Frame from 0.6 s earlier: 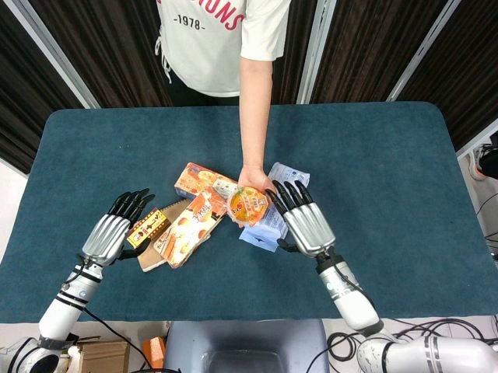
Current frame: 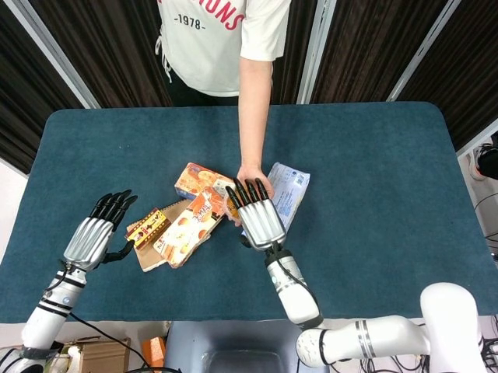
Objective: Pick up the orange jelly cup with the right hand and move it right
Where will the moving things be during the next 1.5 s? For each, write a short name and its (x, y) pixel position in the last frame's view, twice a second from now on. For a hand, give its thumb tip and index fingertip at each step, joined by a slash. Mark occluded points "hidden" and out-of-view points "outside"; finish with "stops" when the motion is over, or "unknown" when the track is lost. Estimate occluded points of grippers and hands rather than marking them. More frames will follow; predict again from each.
orange jelly cup: (247, 205) (248, 213) (269, 204) (341, 224)
left robot hand: (132, 242)/(137, 197) (128, 243)/(132, 198) (128, 245)/(133, 200) (119, 264)/(125, 220)
right robot hand: (241, 236)/(227, 187) (236, 233)/(229, 198) (250, 220)/(249, 187) (324, 237)/(325, 209)

